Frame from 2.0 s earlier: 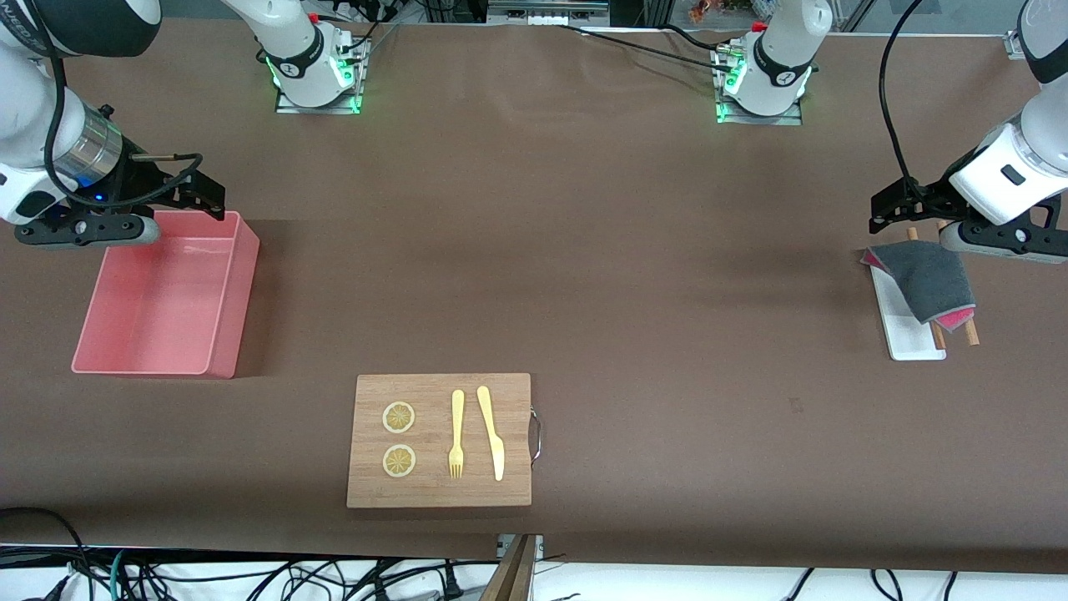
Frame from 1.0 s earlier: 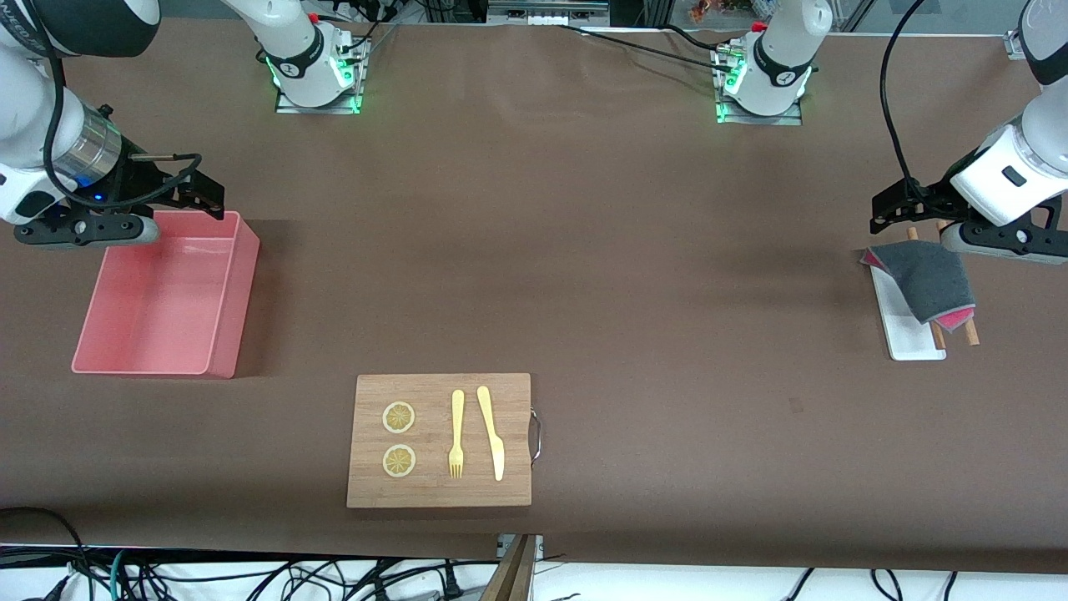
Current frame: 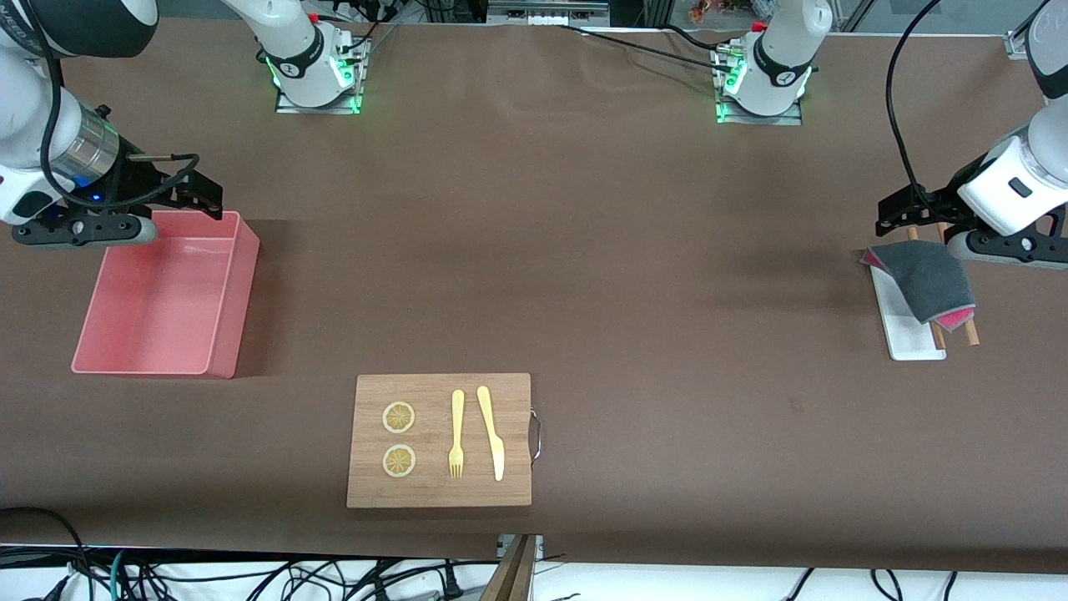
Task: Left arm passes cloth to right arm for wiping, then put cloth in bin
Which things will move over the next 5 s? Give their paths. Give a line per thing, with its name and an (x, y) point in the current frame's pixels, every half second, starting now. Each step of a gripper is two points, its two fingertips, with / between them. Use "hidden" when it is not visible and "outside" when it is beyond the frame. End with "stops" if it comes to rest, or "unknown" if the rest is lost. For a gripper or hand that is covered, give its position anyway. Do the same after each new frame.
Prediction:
robot's left gripper: (884, 230)/(948, 237) (953, 230)/(1014, 249) (1020, 249)/(1065, 283) (1010, 263)/(1034, 306) (992, 275)/(999, 321) (962, 286)/(963, 330) (952, 291)/(953, 322) (951, 307)/(951, 308) (959, 306)/(959, 307) (1020, 267)/(1020, 268) (1036, 235)/(1036, 236)
robot's right gripper: (152, 217)/(217, 214) (152, 217)/(216, 214) (151, 217)/(216, 214) (151, 218)/(215, 214) (151, 218)/(215, 214) (151, 218)/(215, 214) (150, 218)/(215, 214) (150, 218)/(215, 214) (150, 218)/(214, 214) (152, 217)/(216, 213) (147, 195)/(212, 187)

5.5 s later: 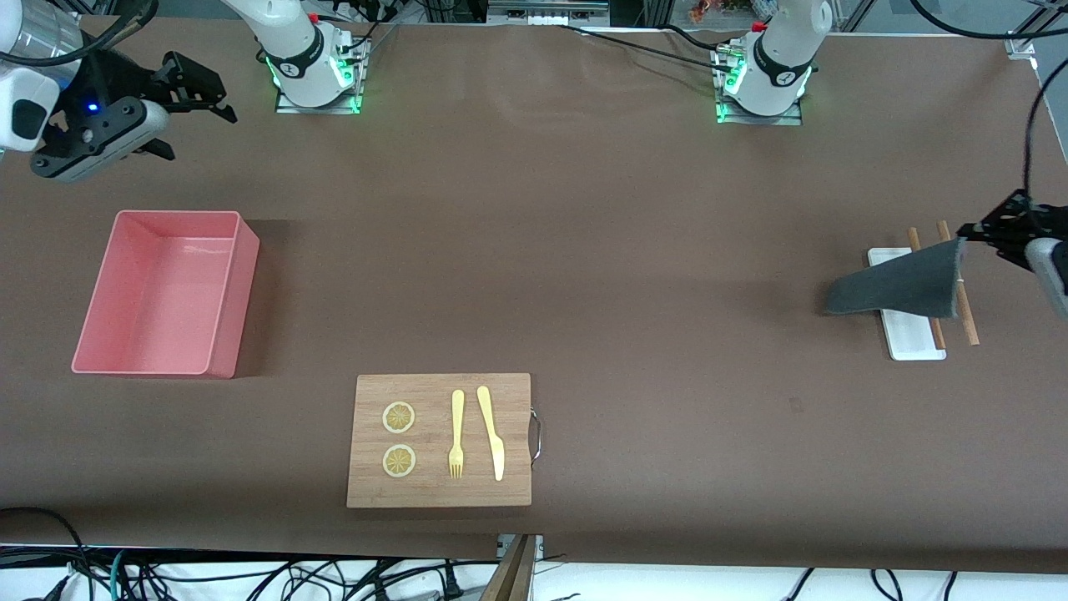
grey and pink cloth: (903, 284) (796, 274) (701, 251) (575, 234) (516, 223) (513, 221) (522, 215) (513, 222) (517, 220) (523, 216) (524, 214)
robot's left gripper: (967, 231)/(968, 232) (851, 214)/(852, 214) (730, 212)/(731, 213) (567, 168)/(567, 168) (512, 129)/(513, 130) stops
robot's right gripper: (174, 153)/(231, 119) (252, 197)/(285, 143) (352, 263)/(364, 205) (465, 272)/(468, 217) (490, 270)/(495, 215) (488, 273)/(493, 217) (483, 284)/(482, 228) (461, 297)/(455, 241) (500, 285)/(495, 227) (533, 270)/(527, 215) (526, 266)/(518, 212)

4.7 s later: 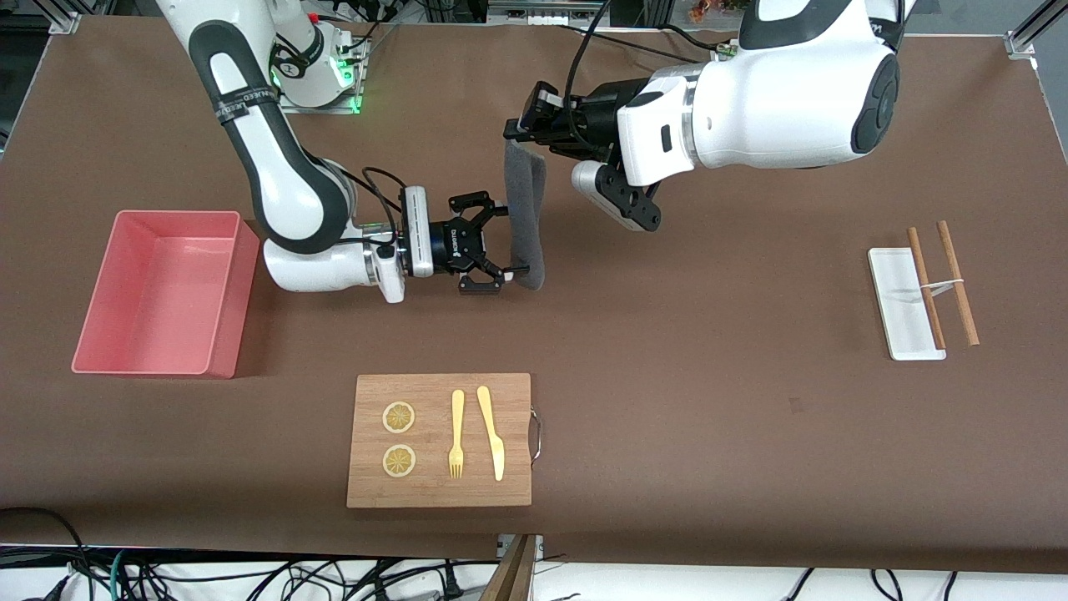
grey and pink cloth: (526, 214) (525, 213) (525, 215) (497, 232) (431, 231) (365, 230) (304, 207) (292, 228) (305, 273) (320, 312) (338, 324)
robot's left gripper: (506, 131)/(507, 131) (506, 131)/(507, 132) (506, 133)/(507, 134) (500, 131)/(534, 155) (602, 205)/(659, 225) (724, 275)/(791, 282) (834, 268)/(906, 263) (834, 225)/(903, 228) (842, 223)/(912, 225) stops
robot's right gripper: (530, 266)/(522, 211) (533, 261)/(526, 211) (536, 245)/(536, 240) (510, 262)/(510, 261) (469, 269)/(469, 267) (375, 230)/(375, 229) (304, 207)/(304, 206) (273, 231)/(273, 230) (299, 254)/(300, 254) (313, 294)/(314, 294) (344, 306)/(345, 306)

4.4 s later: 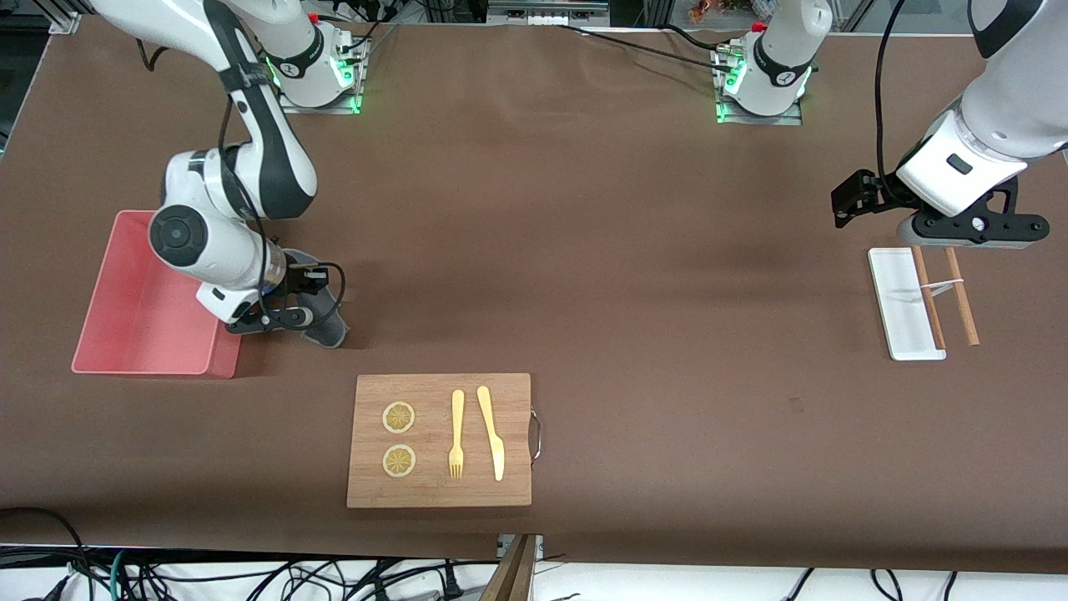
grey and pink cloth: (317, 311) (335, 322) (383, 318) (461, 296) (462, 290) (396, 298) (318, 314) (254, 327) (172, 294) (153, 284) (173, 290)
robot's left gripper: (841, 221)/(911, 223) (841, 218)/(910, 220) (841, 218)/(911, 220) (844, 218)/(914, 220) (847, 223)/(917, 225) (849, 251)/(919, 253) stops
robot's right gripper: (311, 291)/(312, 291) (335, 306)/(336, 306) (407, 296)/(408, 296) (504, 266)/(505, 266) (463, 281)/(463, 282) (380, 300)/(381, 300) (297, 318)/(298, 318) (231, 317)/(232, 317) (143, 273)/(145, 273) (108, 250)/(122, 249) (81, 249)/(137, 245)

